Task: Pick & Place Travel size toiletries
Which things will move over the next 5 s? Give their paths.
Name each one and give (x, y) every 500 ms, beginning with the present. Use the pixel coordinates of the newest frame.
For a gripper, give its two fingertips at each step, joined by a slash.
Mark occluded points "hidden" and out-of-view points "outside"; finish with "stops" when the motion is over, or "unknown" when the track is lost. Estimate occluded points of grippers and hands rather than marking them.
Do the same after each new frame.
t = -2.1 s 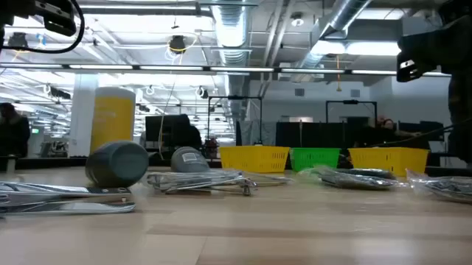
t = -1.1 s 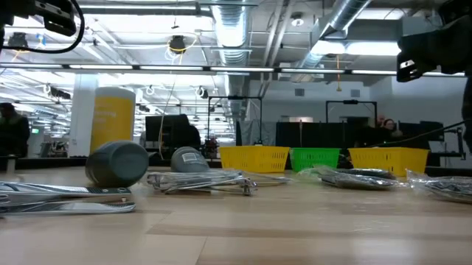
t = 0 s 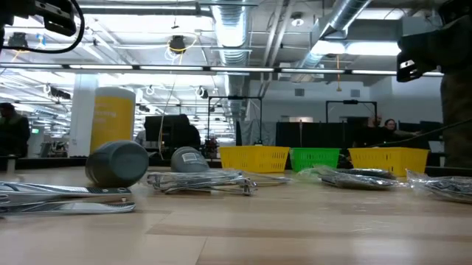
small plastic-wrapped dark toiletry pack: (355, 174) (355, 174) (355, 174) (355, 174) (355, 174) (355, 174) (355, 174) (355, 174) (355, 174) (352, 169) (348, 163)
robot's right gripper: (398, 44)/(398, 44) (398, 44)/(398, 44) (398, 44)/(398, 44) (399, 43)/(399, 43) outside (390, 10)/(390, 18) (379, 89)/(387, 94) (349, 152)/(359, 153) (348, 178)/(357, 177) (346, 188)/(351, 186) (346, 176)/(347, 176)

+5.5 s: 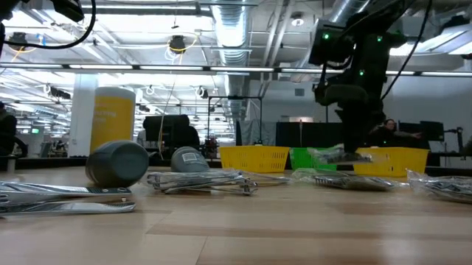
small plastic-wrapped dark toiletry pack: (344, 156) (348, 122) (372, 120) (393, 136) (394, 146) (395, 149) (393, 155) (393, 157) stops
robot's right gripper: (347, 154)/(347, 154) (347, 116)/(347, 116) (391, 118)/(391, 118) (406, 132)/(406, 132) (403, 141)/(405, 141) (398, 142)/(409, 140) (376, 107)/(392, 106) (365, 52)/(378, 67) (440, 36)/(446, 62) (469, 117)/(454, 129) outside/(464, 188)

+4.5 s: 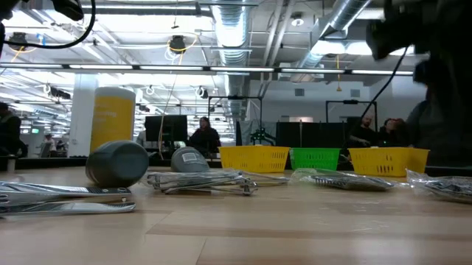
clear bag of dark combs: (447, 187) (447, 187) (448, 188) (448, 187) (448, 183) (440, 151) (396, 86) (341, 66) (337, 93) (359, 113) (380, 132)
robot's right gripper: (469, 117)/(454, 129) outside/(464, 188) outside/(467, 203) (471, 202)/(469, 203) (469, 199)/(469, 199) (443, 145)/(443, 145) (401, 80)/(401, 80) (337, 65)/(337, 65) (362, 100)/(362, 100) (401, 111)/(401, 111) (406, 127)/(406, 127)

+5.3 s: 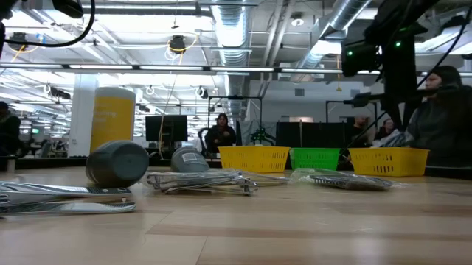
clear bag of dark combs: (392, 144) (389, 150) (386, 158) stops
clear bag of dark combs: (350, 180) (350, 180) (350, 180) (350, 180) (350, 180) (350, 180) (350, 180) (358, 180) (365, 180) (364, 172) (350, 147)
robot's right gripper: (403, 134)/(403, 134) (398, 138)/(400, 138) (371, 120)/(390, 120) (319, 64)/(334, 72) (308, 95)/(321, 103) (306, 148)/(315, 151) (294, 157)/(304, 160) (294, 171)/(304, 171) (314, 187)/(320, 184) (317, 185)/(317, 185) (305, 143)/(305, 143)

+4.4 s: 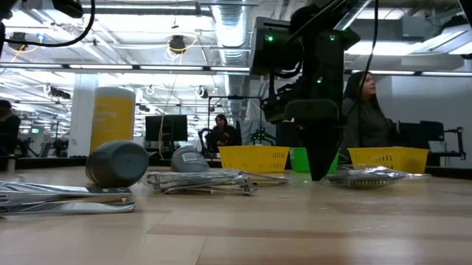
clear bag of dark combs: (367, 177) (352, 152) (325, 111) (349, 105) (367, 117) (379, 131) (389, 143) (392, 146) stops
robot's right gripper: (317, 186)/(318, 185) (310, 157)/(310, 157) (292, 98)/(292, 98) (338, 99)/(338, 99) (368, 115)/(368, 115) (375, 133)/(375, 133) (379, 137)/(380, 137) (374, 137)/(389, 136) (352, 102)/(368, 102) (319, 20)/(325, 29) outside

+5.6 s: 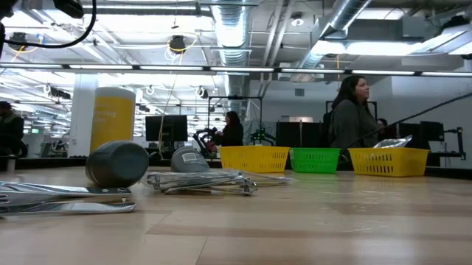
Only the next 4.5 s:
robot's right gripper: outside outside outside outside (380, 15)/(380, 15) (384, 15)/(384, 15) (381, 33)/(381, 33) (379, 53)/(379, 53) (377, 56)/(377, 56) (377, 57)/(376, 57)

